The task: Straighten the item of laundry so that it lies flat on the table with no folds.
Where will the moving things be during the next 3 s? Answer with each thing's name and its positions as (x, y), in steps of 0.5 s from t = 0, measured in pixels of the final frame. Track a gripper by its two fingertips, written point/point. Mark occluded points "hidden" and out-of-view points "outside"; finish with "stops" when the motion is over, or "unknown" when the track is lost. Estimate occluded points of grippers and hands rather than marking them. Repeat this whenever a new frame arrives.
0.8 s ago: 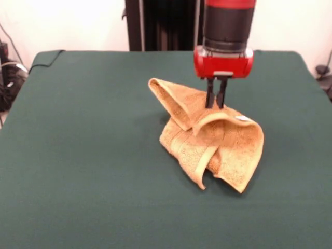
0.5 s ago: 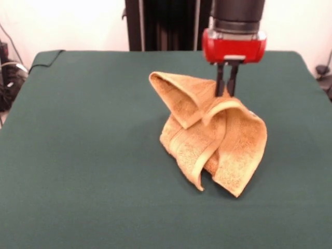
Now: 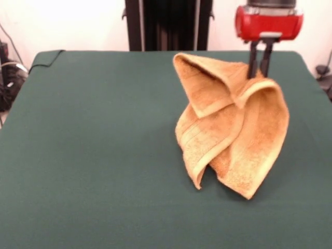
orange towel: (232, 122) (258, 107) (270, 96) (278, 86) (287, 75) (303, 62) (315, 49)
gripper: (262, 79)/(262, 79) (290, 53)/(290, 53) (296, 37)/(296, 37) (304, 26)/(304, 26) (312, 14)/(312, 14) (330, 4)/(330, 4) outside

